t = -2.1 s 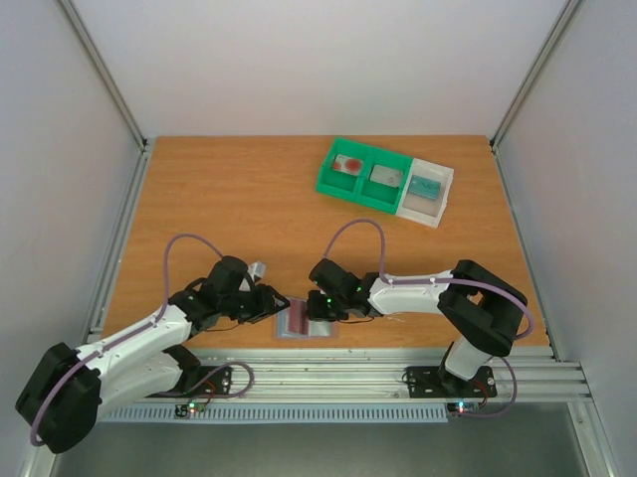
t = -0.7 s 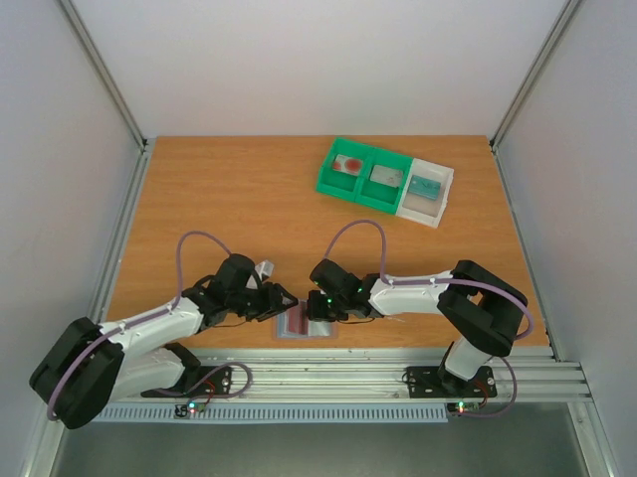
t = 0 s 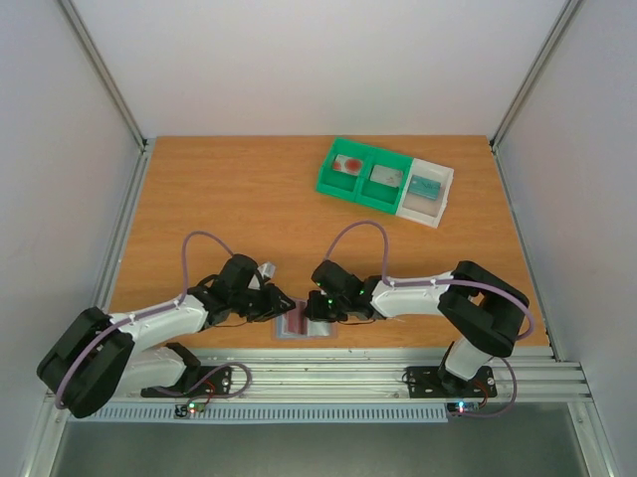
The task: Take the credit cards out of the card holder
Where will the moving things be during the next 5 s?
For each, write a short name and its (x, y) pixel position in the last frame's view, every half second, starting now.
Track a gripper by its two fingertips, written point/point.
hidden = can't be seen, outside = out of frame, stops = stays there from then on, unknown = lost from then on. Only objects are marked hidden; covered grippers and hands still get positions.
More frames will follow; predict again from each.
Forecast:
white card with red circles: (300, 318) (301, 318) (301, 318) (303, 318) (306, 318) (312, 318) stops
robot's left gripper: (290, 308)/(295, 305) (289, 309)/(296, 306) (290, 310)/(298, 306) (296, 311)/(304, 307) (303, 309)/(310, 305) (306, 311)/(314, 307) (305, 310)/(314, 306) (299, 312)/(309, 308) stops
robot's right gripper: (305, 313)/(309, 313) (313, 314)/(318, 314) (323, 314)/(326, 314) (325, 313)/(328, 313) (330, 312)/(332, 312) (335, 307)/(337, 308) (335, 306)/(338, 307) (324, 309)/(328, 309) (324, 312)/(327, 313) stops

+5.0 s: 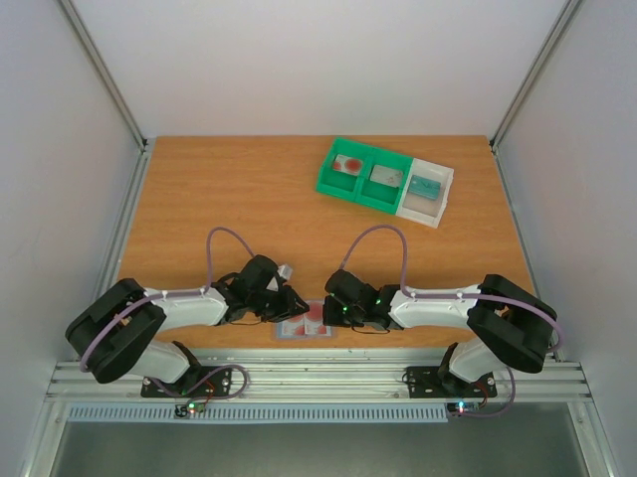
white card with red circles: (317, 318) (316, 318) (310, 319) (303, 318) (312, 319) (318, 327) (321, 329) (321, 330) (324, 311) (340, 262) (347, 221)
robot's left gripper: (303, 311)/(308, 308) (306, 310)/(306, 310) (302, 309)/(303, 309) (294, 309)/(294, 309) (304, 305)/(305, 305) (312, 314)/(312, 314) (314, 314)/(314, 314) (313, 315)/(313, 315) (298, 295)/(313, 302) (263, 278)/(293, 284) (250, 278)/(283, 285)
robot's right gripper: (324, 314)/(326, 314) (324, 314)/(325, 315) (324, 314)/(326, 314) (329, 312)/(331, 312) (332, 288)/(339, 285) (333, 312)/(343, 303) (325, 310)/(332, 304) (325, 312)/(326, 311) (328, 301)/(329, 301) (349, 251)/(350, 251) (357, 210)/(357, 210)

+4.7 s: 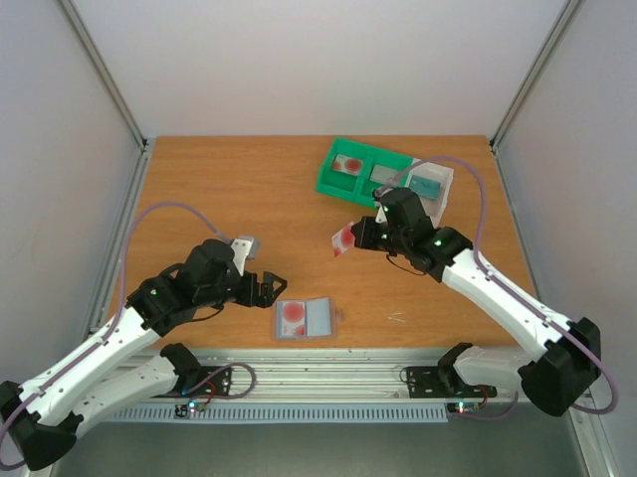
white card with red circles: (344, 240) (349, 204) (352, 174) (350, 165) stops
robot's left gripper: (253, 277)/(286, 284) (251, 278)/(284, 286) (255, 282)/(287, 291) (256, 283)/(288, 292) (256, 283)/(288, 293) (256, 283)/(287, 292) (255, 284)/(288, 293) (254, 288)/(287, 292) (261, 296)/(288, 295) (266, 298)/(288, 294) (275, 308)/(286, 305)
robot's right gripper: (354, 228)/(355, 229) (360, 194)/(360, 195) (365, 168)/(366, 168) (360, 151)/(360, 151) (355, 150)/(356, 150) (353, 151)/(354, 151) (356, 147)/(361, 151) (353, 146)/(359, 151) (356, 172)/(364, 178) (343, 221)/(351, 224) (323, 282)/(331, 283)

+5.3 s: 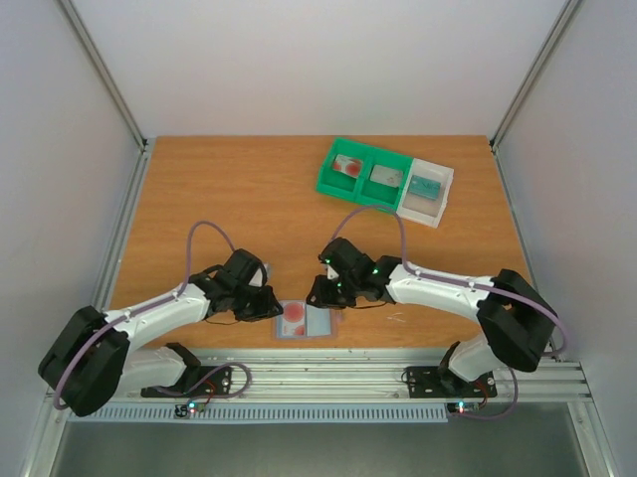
white card with red circles: (294, 318) (294, 318) (294, 318) (294, 318) (296, 319) (297, 318) (308, 314) (315, 304) (311, 290) (312, 285) (311, 296)
robot's left gripper: (277, 312)/(282, 311) (281, 313)/(282, 313) (280, 315)/(281, 315) (280, 315)/(281, 315) (281, 314)/(282, 314) (281, 314)/(282, 314) (281, 314)/(282, 313) (278, 306)/(290, 304) (290, 290)/(303, 284) (304, 284)/(304, 284) (302, 293)/(303, 293)
robot's right gripper: (307, 301)/(315, 302) (305, 308)/(312, 309) (303, 310)/(308, 311) (303, 311)/(304, 311) (309, 312)/(310, 312) (305, 310)/(306, 310) (315, 302)/(316, 302) (328, 295)/(328, 295) (323, 278)/(323, 278) (324, 277)/(326, 278) (340, 269)/(348, 266)

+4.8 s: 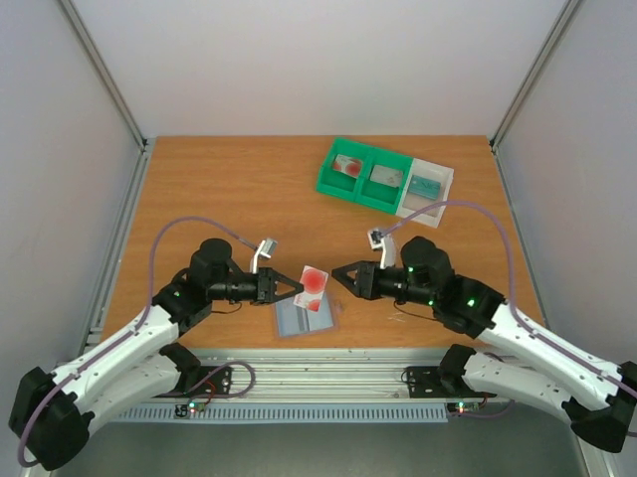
white card with red circles: (311, 288) (311, 310) (311, 318) (311, 315) (311, 312) (319, 286) (331, 243) (342, 201) (345, 171) (348, 166) (349, 165)
robot's left gripper: (302, 288)/(302, 288) (301, 307)/(301, 307) (301, 315)/(301, 315) (300, 320)/(300, 320) (296, 308)/(301, 313) (271, 282)/(295, 293) (257, 281)/(288, 288) (254, 289)/(286, 293) (256, 294)/(288, 296) stops
robot's right gripper: (333, 273)/(340, 272) (334, 286)/(343, 280) (325, 307)/(332, 302) (326, 310)/(327, 309) (325, 308)/(325, 308) (330, 278)/(330, 278) (346, 227)/(346, 227) (351, 201)/(351, 201) (355, 171)/(355, 171) (356, 162)/(356, 162) (354, 157)/(354, 158)

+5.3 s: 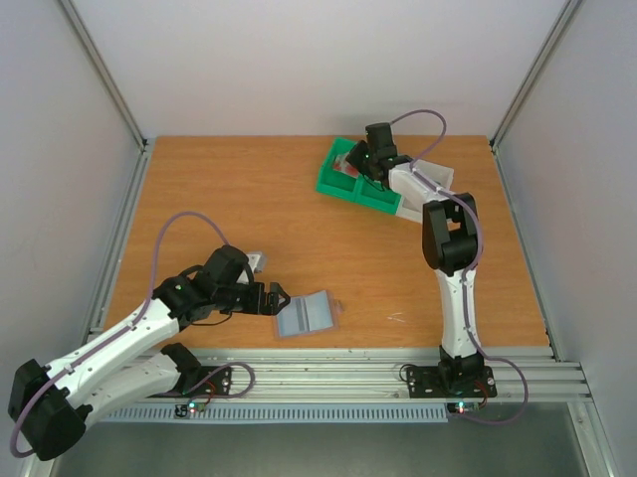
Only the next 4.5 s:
card holder with clear sleeves: (306, 314) (306, 314) (306, 314) (306, 314) (306, 314) (306, 314) (309, 316) (315, 319) (320, 321) (320, 321)
robot's left gripper: (258, 298)/(289, 300) (258, 298)/(289, 300) (258, 300)/(290, 302) (262, 299)/(293, 299) (266, 298)/(295, 293) (265, 303)/(290, 295) (272, 309)/(293, 302) (284, 315)/(302, 309) stops
robot's right gripper: (355, 157)/(355, 157) (353, 154)/(356, 157) (350, 140)/(358, 146) (354, 167)/(363, 174) (359, 210)/(369, 215) (337, 269)/(348, 271) (321, 294)/(331, 294) (341, 311)/(343, 311) (335, 311)/(343, 311) (317, 316)/(325, 317)

